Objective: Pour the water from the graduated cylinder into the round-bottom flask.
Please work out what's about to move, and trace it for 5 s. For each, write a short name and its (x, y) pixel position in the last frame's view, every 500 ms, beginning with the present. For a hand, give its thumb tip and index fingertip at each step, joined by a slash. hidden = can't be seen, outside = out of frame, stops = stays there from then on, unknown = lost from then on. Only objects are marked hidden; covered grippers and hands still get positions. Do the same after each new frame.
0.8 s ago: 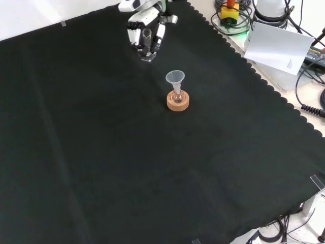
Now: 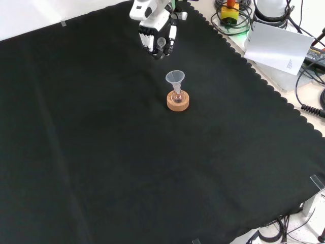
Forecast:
clear graduated cylinder: (160, 49) (164, 52) (168, 55) stops
five-fingered robot hand: (166, 52)/(156, 54) (169, 53)/(161, 59) (173, 54)/(165, 63) (174, 55)/(167, 66) (173, 54)/(166, 65) (172, 54)/(165, 64) stops

